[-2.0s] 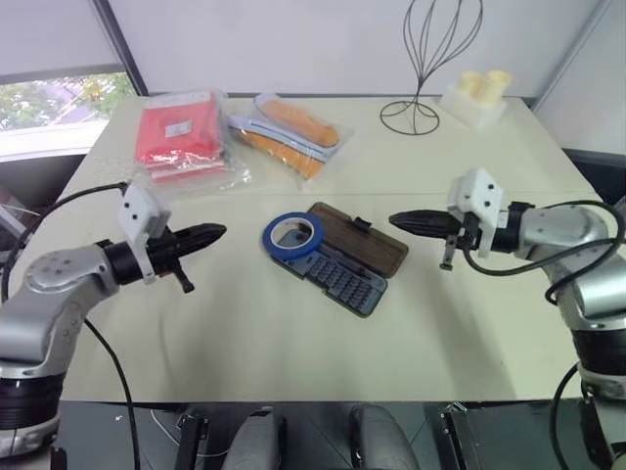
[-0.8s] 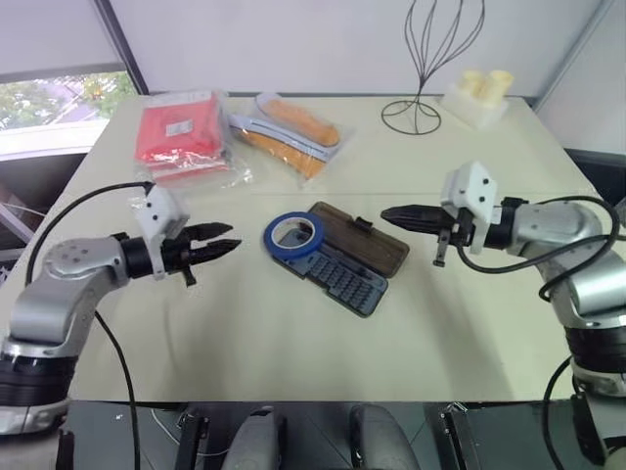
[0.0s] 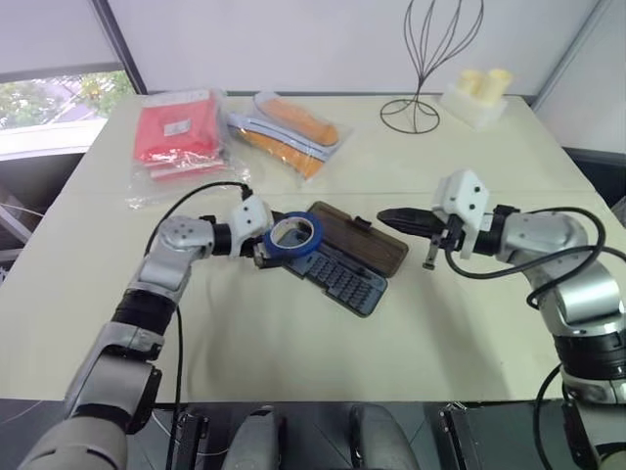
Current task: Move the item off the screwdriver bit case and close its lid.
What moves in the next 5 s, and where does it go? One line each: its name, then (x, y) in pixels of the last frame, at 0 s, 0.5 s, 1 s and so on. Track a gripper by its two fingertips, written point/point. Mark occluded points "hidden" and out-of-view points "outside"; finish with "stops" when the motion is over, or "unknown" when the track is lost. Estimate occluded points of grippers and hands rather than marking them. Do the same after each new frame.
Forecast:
blue tape roll: (293, 235) (295, 236) (291, 227) (213, 185) (66, 265) (78, 286) (77, 293) stops
left gripper: (291, 218)/(301, 257) (304, 227)/(308, 248) (301, 232)/(304, 241) (233, 194)/(237, 200) (88, 249)/(94, 251) (86, 269)/(100, 272) (123, 252)/(169, 263) (221, 218)/(256, 240) (232, 217)/(262, 243) (239, 221)/(269, 246) (237, 220)/(268, 244)
right gripper: (378, 214)/(377, 217) (378, 213)/(377, 216) (378, 212)/(377, 215) (358, 220)/(357, 223) (337, 222)/(336, 225) (342, 224)/(341, 227) (352, 220)/(348, 229) (368, 211)/(358, 230) (407, 210)/(377, 236) (409, 217)/(385, 255) (406, 224)/(389, 253)

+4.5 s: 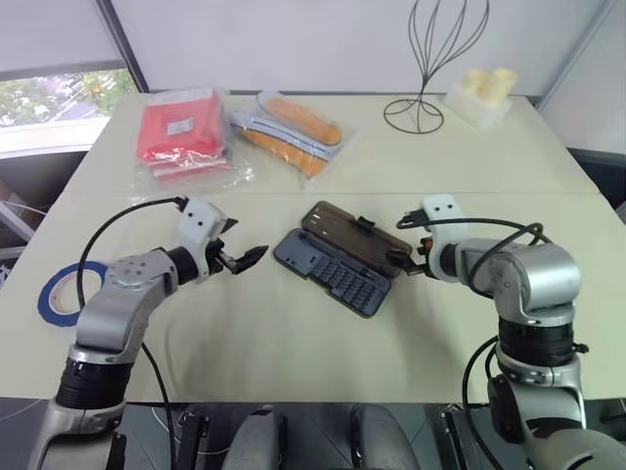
screwdriver bit case with translucent lid: (340, 258) (341, 259) (341, 260) (338, 260) (336, 259) (335, 258) (326, 280) (328, 301) (331, 308) (332, 308) (330, 314)
left gripper: (239, 221)/(269, 246) (237, 220)/(268, 244) (235, 219)/(266, 243) (233, 218)/(265, 241) (231, 217)/(264, 240) (230, 216)/(263, 239) (228, 215)/(261, 237) stops
right gripper: (409, 217)/(385, 255) (406, 224)/(389, 253) (403, 231)/(392, 251) (397, 237)/(389, 247) (392, 241)/(386, 243) (392, 244)/(387, 244) (379, 254)/(377, 258) (375, 266)/(377, 272) (382, 273)/(385, 280) (387, 276)/(390, 283) (386, 279)/(389, 286)

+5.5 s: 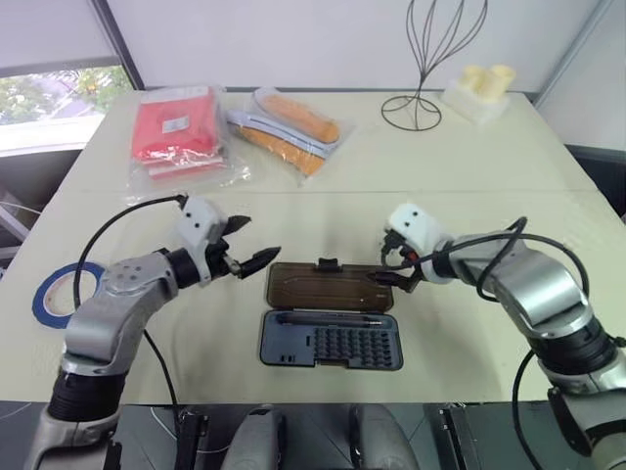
left gripper: (251, 218)/(281, 248) (289, 265)/(297, 283) (289, 315)/(292, 323) (293, 335)/(295, 339) (295, 335)/(296, 339) (293, 334)/(294, 338) (291, 334)/(292, 338) (291, 333)/(291, 337) (275, 298)/(276, 301) (258, 263)/(260, 266) (255, 262)/(257, 266)
right gripper: (383, 246)/(366, 275) (388, 201)/(358, 240) (369, 198)/(343, 234) (353, 220)/(343, 259) (350, 234)/(345, 273) (347, 241)/(343, 270) (345, 256)/(342, 268) (339, 263)/(339, 267) (342, 256)/(342, 269) (344, 248)/(345, 271) (343, 247)/(342, 269)

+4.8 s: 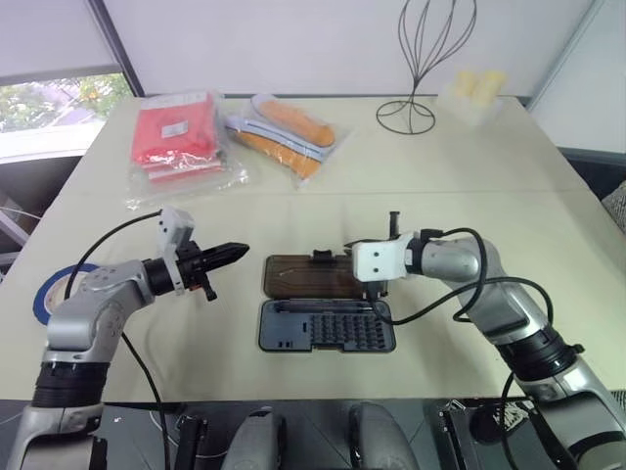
left gripper: (247, 245)/(249, 249) (266, 287)/(268, 291) (279, 315)/(281, 319) (284, 321)/(286, 325) (287, 323)/(289, 327) (288, 323)/(290, 327) (289, 322)/(291, 326) (276, 296)/(277, 300) (258, 264)/(260, 267) (246, 238)/(248, 241) (270, 249)/(272, 252)
right gripper: (343, 246)/(344, 272) (341, 249)/(339, 263) (343, 243)/(339, 259) (345, 233)/(342, 261) (340, 242)/(337, 260) (339, 254)/(337, 260) (331, 254)/(331, 258) (332, 251)/(332, 255) (336, 247)/(336, 252) stops

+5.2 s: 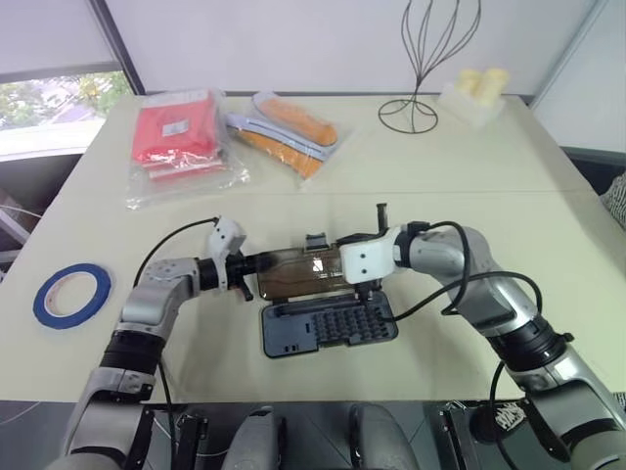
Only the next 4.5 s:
screwdriver bit case with translucent lid: (326, 300) (327, 301) (329, 307) (332, 314) (335, 322) (335, 322) (335, 322) (332, 319) (329, 318) (326, 316)
left gripper: (283, 257)/(285, 259) (287, 256)/(289, 258) (293, 271)/(295, 274) (301, 291)/(302, 294) (308, 310)/(309, 314) (314, 278)/(315, 282) (325, 277)/(325, 280) (343, 285)/(343, 289) (339, 286)/(339, 290) (335, 284)/(335, 288)
right gripper: (334, 243)/(334, 249) (348, 214)/(352, 260) (360, 204)/(360, 251) (365, 203)/(360, 249) (371, 203)/(361, 248) (364, 331)/(357, 355) (343, 358)/(342, 363) (328, 345)/(327, 349) stops

